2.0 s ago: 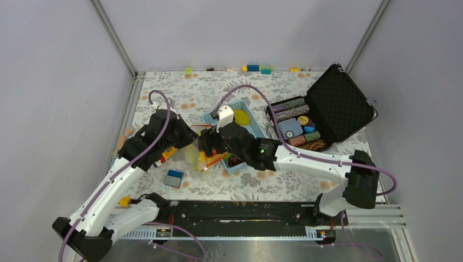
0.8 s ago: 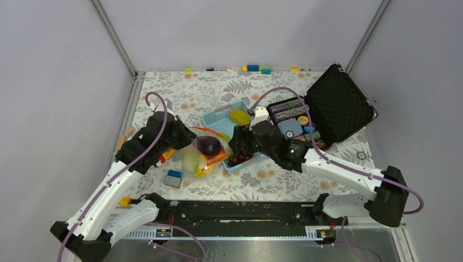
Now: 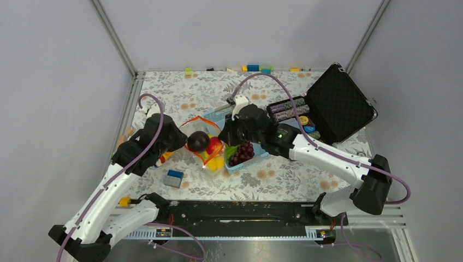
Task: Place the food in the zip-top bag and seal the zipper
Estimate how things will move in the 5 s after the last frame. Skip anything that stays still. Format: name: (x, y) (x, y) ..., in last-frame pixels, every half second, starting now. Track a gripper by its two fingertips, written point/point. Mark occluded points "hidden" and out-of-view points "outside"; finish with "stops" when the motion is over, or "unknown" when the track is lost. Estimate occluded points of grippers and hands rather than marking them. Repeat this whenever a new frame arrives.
clear zip-top bag with orange zipper: (204, 144) (204, 146) (201, 149) (195, 150) (197, 148) (201, 147) (196, 146) stops
dark purple eggplant: (198, 141) (199, 142) (197, 142) (191, 140) (196, 137) (202, 135) (191, 137) (188, 138) stops
bunch of dark red grapes: (242, 153) (242, 153) (242, 153) (242, 153) (242, 153) (242, 153) (242, 153) (246, 142) (249, 130) (231, 124) (210, 126)
red apple: (213, 145) (208, 159) (199, 168) (190, 167) (191, 164) (195, 162) (193, 163) (196, 161) (199, 160) stops
yellow bananas: (213, 161) (213, 159) (207, 157) (198, 154) (200, 151) (203, 149) (198, 149) (194, 153) (190, 157) stops
pale green cabbage: (203, 153) hidden hidden hidden hidden hidden hidden hidden (179, 160) stops
left gripper: (186, 141)/(187, 138) (188, 142)/(190, 139) (186, 143)/(188, 140) (181, 142)/(183, 139) (188, 138)/(189, 135) (194, 133)/(196, 131) (180, 137)/(182, 134) (183, 135)/(185, 133) (188, 133)/(190, 130) stops
right gripper: (221, 140)/(218, 137) (216, 144)/(214, 140) (218, 149)/(212, 143) (234, 150)/(222, 145) (249, 146)/(238, 145) (249, 149)/(239, 149) (248, 150)/(238, 149) (249, 142)/(243, 139) (251, 133)/(248, 128) (234, 129)/(231, 124) (213, 130)/(210, 125)

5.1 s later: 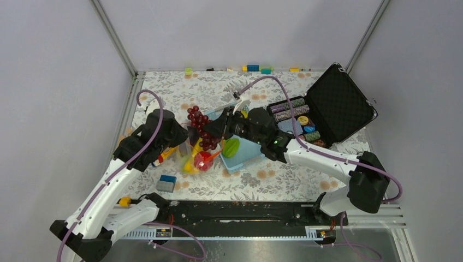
clear zip-top bag with orange zipper: (197, 148) (195, 151) (195, 151) (195, 151) (200, 150) (200, 157) (203, 158) (204, 158) (203, 158) (200, 159) (198, 159)
dark purple eggplant: (189, 140) (184, 145) (184, 145) (184, 146) (187, 148) (191, 150) hidden hidden hidden hidden hidden
bunch of dark red grapes: (203, 127) (201, 146) (201, 149) (203, 152) (211, 147) (216, 148) (218, 152) (214, 153) (213, 153) (211, 155) (210, 156)
red apple: (203, 161) (195, 167) (194, 167) (195, 167) (208, 163) (213, 166) (211, 173) (211, 172) (211, 173) (208, 174) (205, 174)
yellow bananas: (192, 159) (186, 162) (184, 163) (184, 164) (193, 162) (196, 172) (194, 174) (193, 174) (192, 174) (189, 175) (185, 174)
left gripper: (187, 135)/(189, 132) (186, 138)/(187, 135) (187, 137)/(189, 134) (190, 137)/(192, 134) (198, 139)/(199, 136) (205, 142)/(207, 139) (201, 141)/(203, 138) (199, 142)/(201, 139) stops
right gripper: (206, 131)/(204, 127) (205, 153)/(203, 148) (205, 156)/(203, 151) (207, 158)/(205, 153) (211, 151)/(208, 145) (214, 152)/(210, 147) (214, 165)/(199, 150) (233, 156)/(223, 142) (236, 163)/(230, 148) (229, 162)/(225, 150) (225, 162)/(221, 153)

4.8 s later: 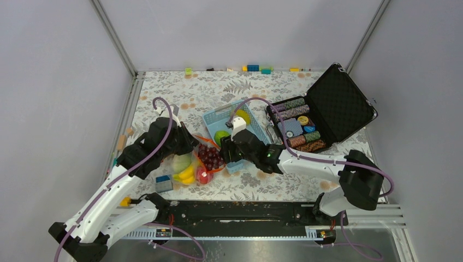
clear zip-top bag with orange zipper: (198, 159) (198, 159) (202, 151) (205, 153) (207, 156) (206, 155) (201, 155) (199, 162) stops
bunch of dark red grapes: (210, 156) (211, 156) (203, 145) (204, 147) (205, 150) (205, 144) (199, 143) (202, 150) stops
round green fruit: (222, 138) (222, 138) (222, 138) hidden hidden (233, 133) (233, 133) (233, 133) (234, 130) (238, 126) (238, 127)
red apple: (205, 174) (205, 173) (205, 169) (210, 170) (215, 171) (217, 163) (212, 159) (208, 170) stops
yellow bananas: (185, 175) (186, 173) (198, 168) (203, 173) (209, 178) (208, 172) (205, 172) (195, 178) stops
pale green cabbage: (182, 162) (182, 161) (193, 161) (197, 167) (200, 173) (198, 172) (193, 174) (184, 176) stops
light blue plastic basket: (236, 136) (236, 136) (236, 136) (240, 135) (244, 134) stops
left gripper: (198, 144)/(200, 141) (198, 144)/(200, 141) (190, 143)/(191, 140) (191, 146)/(192, 144) (192, 150)/(194, 147) (188, 150)/(189, 147) (185, 148)/(187, 146) (186, 149)/(187, 146) stops
right gripper: (225, 164)/(221, 153) (224, 158)/(221, 153) (217, 148)/(215, 145) (216, 146)/(214, 143) (216, 143)/(213, 140) (228, 136)/(225, 132) (237, 144)/(225, 136) (243, 134)/(233, 135) stops

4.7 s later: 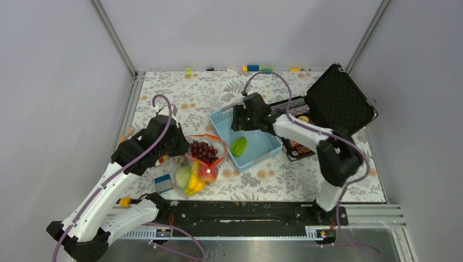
round green fruit: (241, 124) (235, 131) (229, 138) (223, 146) (217, 153) (212, 159) stops
green starfruit: (238, 146) (238, 146) (238, 146) (238, 146) (238, 146) (238, 146) (237, 146) (237, 145) (233, 140) (228, 135) (228, 135)
right gripper: (244, 130)/(233, 130) (244, 134)/(233, 134) (244, 137)/(233, 138) (243, 141)/(233, 143) (243, 144)/(232, 147) (243, 147)/(232, 151) (242, 146)/(232, 151) (241, 148)/(234, 153) (241, 146)/(235, 147) (242, 144)/(236, 139) (238, 133)/(227, 135)

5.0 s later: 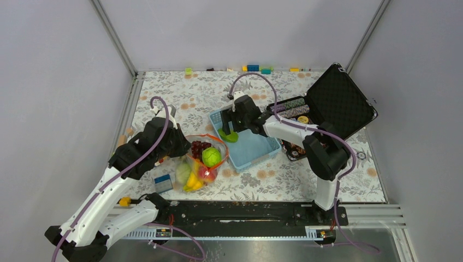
round green fruit: (211, 157) (211, 157) (211, 156) (211, 156) (211, 158) (212, 161) (216, 158) (220, 154) (220, 157) (219, 160) (216, 165)
green starfruit: (228, 135) (230, 134) (234, 132) (238, 130) (219, 136) (200, 148) (200, 150) (205, 154) (202, 155) (198, 156) (197, 158)
right gripper: (237, 132)/(226, 135) (236, 134)/(226, 136) (239, 134)/(228, 136) (242, 135)/(231, 133) (229, 149)/(214, 141) (210, 160)/(195, 154) (205, 164)/(191, 156) (204, 166)/(190, 157) (219, 164)/(207, 154) (234, 162)/(223, 152) (233, 164)/(223, 153)

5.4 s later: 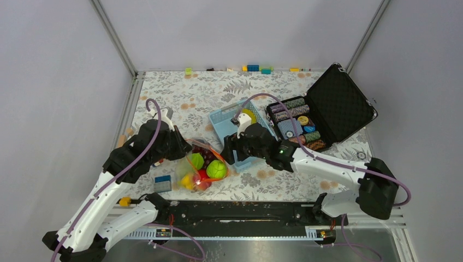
clear zip-top bag with orange zipper: (201, 165) (202, 165) (203, 163) (204, 162) (205, 160) (205, 159) (205, 157) (206, 157) (209, 156) (211, 161) (200, 168)
bunch of dark red grapes: (205, 156) (205, 155) (207, 154) (208, 153) (208, 153) (209, 152) (210, 150) (209, 150) (212, 147) (216, 154) (209, 168)
round green fruit: (216, 169) (220, 164) (212, 163) (204, 163) (198, 163) (198, 163) (199, 162) (198, 162) (201, 159) (201, 163) (197, 164)
red apple: (202, 180) (207, 179) (209, 177) (211, 176) (213, 174) (213, 173) (213, 172) (213, 172) (218, 168) (214, 175) (195, 182)
yellow bananas: (188, 181) (192, 183) (200, 182) (208, 182) (215, 181) (213, 181) (211, 182) (208, 182) (210, 180) (202, 183) (182, 177)
right gripper: (231, 164)/(221, 154) (232, 164)/(220, 153) (227, 160)/(219, 152) (223, 157)/(217, 151) (219, 154)/(217, 150) (218, 152)/(216, 148) (219, 150)/(217, 146) (221, 149)/(218, 145) (230, 152)/(218, 141) (251, 117)/(240, 102) (252, 116)/(242, 123)

